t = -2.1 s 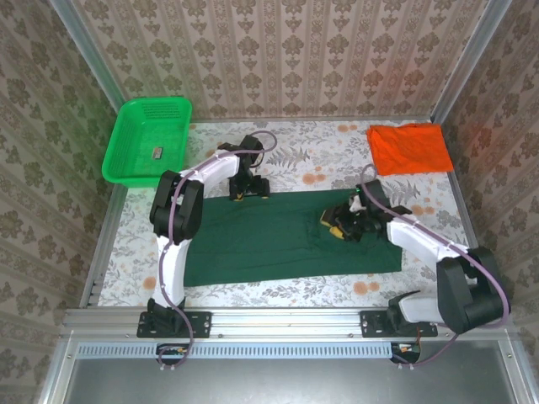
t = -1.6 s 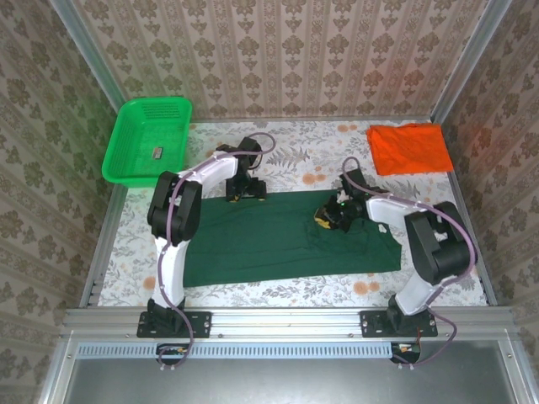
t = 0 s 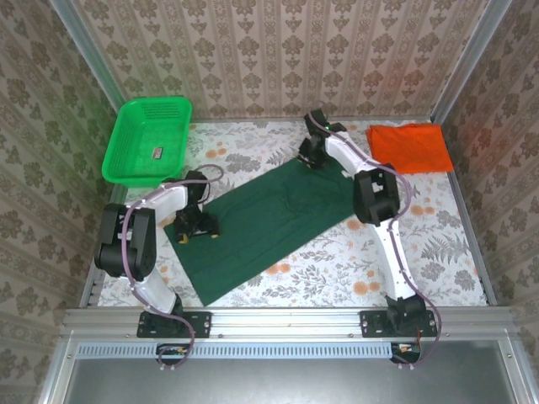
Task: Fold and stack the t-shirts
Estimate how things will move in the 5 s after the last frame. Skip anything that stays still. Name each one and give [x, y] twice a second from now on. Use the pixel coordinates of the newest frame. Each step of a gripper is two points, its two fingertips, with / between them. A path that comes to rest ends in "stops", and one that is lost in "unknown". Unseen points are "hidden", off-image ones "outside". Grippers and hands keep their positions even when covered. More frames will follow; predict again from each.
dark green t-shirt: [268, 224] [264, 212] [264, 210] [292, 205] [298, 206] [305, 208] [306, 208] [302, 206] [296, 205] stops
robot's left gripper: [188, 241]/[212, 237] [218, 229]/[242, 235] [236, 252]/[255, 264] [290, 245]/[310, 255] [324, 250]/[349, 252] [295, 177]/[315, 171] [297, 164]/[309, 159] [281, 158]/[292, 152] [254, 151]/[272, 139] [249, 184]/[264, 178] [239, 281]/[253, 277]
robot's right gripper: [303, 161]/[309, 165] [284, 144]/[294, 150] [347, 99]/[364, 106] [372, 133]/[393, 140] [366, 225]/[384, 234] [355, 227]/[369, 238] [342, 179]/[350, 185] [322, 160]/[330, 165] [301, 155]/[316, 162] [353, 185]/[368, 195] [343, 265]/[356, 272]

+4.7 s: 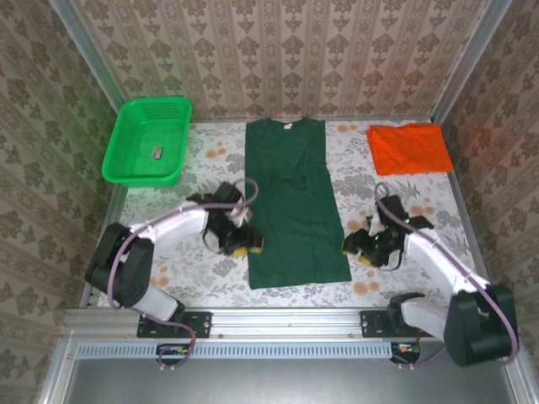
dark green t-shirt: [294, 205] [294, 205] [294, 205] [296, 205] [296, 205] [295, 205] [290, 209] [289, 203] [289, 183] [290, 177] [290, 177]
robot's left gripper: [246, 252]/[260, 248] [241, 284]/[254, 280] [245, 285]/[256, 280] [248, 286]/[258, 282] [253, 285]/[265, 282] [256, 284]/[262, 283] [244, 290]/[244, 290] [245, 252]/[245, 252] [253, 188]/[253, 188] [256, 182]/[256, 182] [233, 184]/[243, 176]
robot's right gripper: [344, 250]/[358, 258] [347, 273]/[358, 282] [348, 276]/[356, 283] [343, 270]/[350, 276] [348, 275]/[350, 277] [348, 276]/[349, 276] [338, 291]/[339, 291] [333, 256]/[333, 256] [325, 190]/[326, 191] [327, 181]/[328, 181] [334, 173]/[340, 182]

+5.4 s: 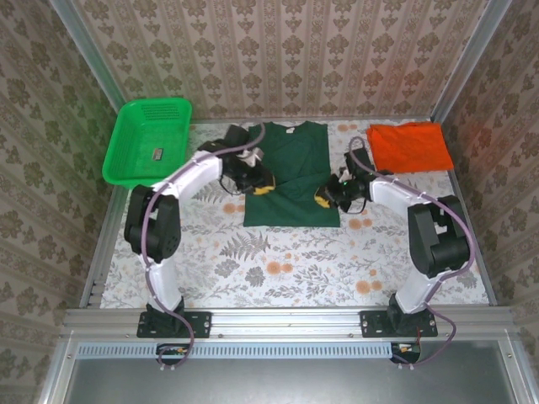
dark green t-shirt: [291, 176] [287, 183] [286, 205] [288, 205] [291, 203] [291, 203] [291, 200] stops
robot's left gripper: [266, 190]/[271, 187] [261, 224]/[265, 223] [247, 243]/[254, 241] [257, 210]/[264, 207] [250, 203]/[256, 200] [293, 200]/[298, 200] [285, 210]/[290, 210] [277, 201]/[290, 195] [233, 202]/[248, 193] [232, 250]/[244, 240] [239, 248]/[248, 239]
robot's right gripper: [317, 197]/[319, 200] [319, 224]/[320, 226] [317, 238]/[322, 242] [312, 209]/[314, 212] [318, 202]/[322, 208] [319, 203]/[321, 207] [319, 203]/[322, 207] [320, 199]/[324, 206] [336, 204]/[345, 214] [333, 247]/[344, 255] [333, 249]/[341, 255]

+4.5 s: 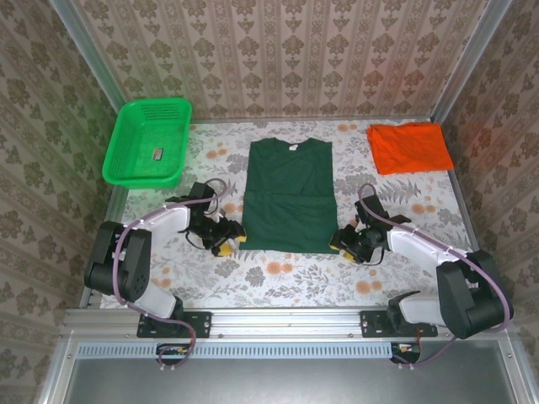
dark green t-shirt: [291, 197] [291, 197] [291, 196] [286, 206] [282, 211] [280, 209] [277, 202] [276, 190] stops
robot's left gripper: [232, 251]/[244, 241] [239, 248]/[248, 239] [243, 248]/[248, 245] [242, 247]/[242, 247] [234, 282]/[234, 282] [235, 238]/[235, 238] [242, 173]/[242, 173] [232, 152]/[238, 144] [232, 162]/[244, 154] [234, 169]/[242, 165] [235, 167]/[235, 167]
robot's right gripper: [333, 246]/[344, 255] [333, 249]/[342, 255] [336, 250]/[338, 252] [335, 250]/[336, 250] [331, 288]/[332, 288] [329, 247]/[330, 248] [316, 177]/[317, 178] [322, 157]/[337, 174] [309, 168]/[323, 181] [307, 159]/[320, 167] [309, 163]/[309, 164]

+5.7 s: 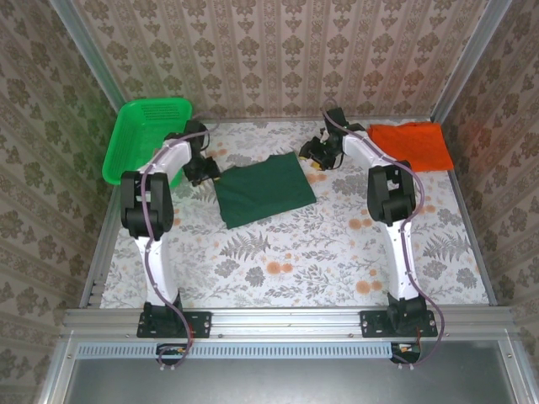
dark green t-shirt: [264, 189] [265, 192] [271, 209] [274, 222] [275, 219] [272, 217] [269, 216] [269, 216] [269, 216] [269, 216] [279, 211]
robot's left gripper: [204, 183]/[215, 179] [249, 187]/[254, 185] [253, 227]/[258, 226] [243, 212]/[252, 209] [236, 202]/[240, 200] [219, 191]/[239, 182] [202, 180]/[230, 170] [192, 218]/[218, 205] [194, 220]/[221, 211] stops
robot's right gripper: [301, 158]/[311, 165] [284, 181]/[287, 183] [302, 224]/[303, 225] [306, 216]/[311, 219] [307, 197]/[309, 198] [312, 179]/[330, 196] [373, 168]/[384, 192] [364, 181]/[378, 198] [311, 206]/[331, 210] [297, 211]/[315, 211] [291, 211]/[291, 211]

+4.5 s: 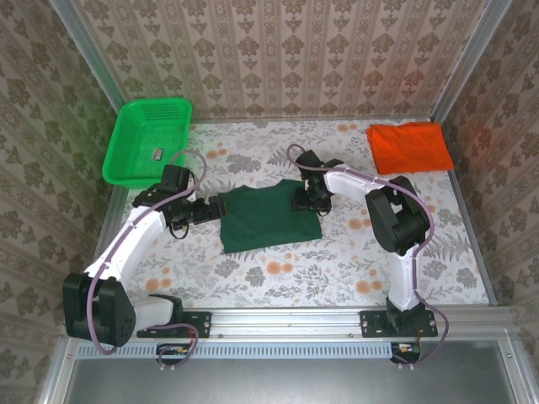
dark green t-shirt: [269, 216] [279, 211] [296, 202] [340, 176] [367, 152] [384, 141] [393, 142] [398, 145] [403, 147] stops
robot's left gripper: [192, 220]/[220, 212] [192, 220]/[220, 212] [193, 220]/[220, 212] [193, 221]/[220, 213] [195, 225]/[222, 216] [195, 226]/[222, 217] [196, 228]/[223, 219] [195, 230]/[222, 222] [194, 221]/[223, 214] [191, 191]/[223, 188] [152, 214]/[187, 209]
robot's right gripper: [297, 211]/[315, 211] [291, 211]/[291, 211] [331, 195]/[332, 195] [360, 160]/[361, 159] [393, 130]/[394, 129] [405, 116]/[406, 116] [428, 114]/[430, 114] [430, 123]/[459, 128] [428, 108]/[460, 115] [429, 96]/[470, 106] [368, 182]/[402, 189]

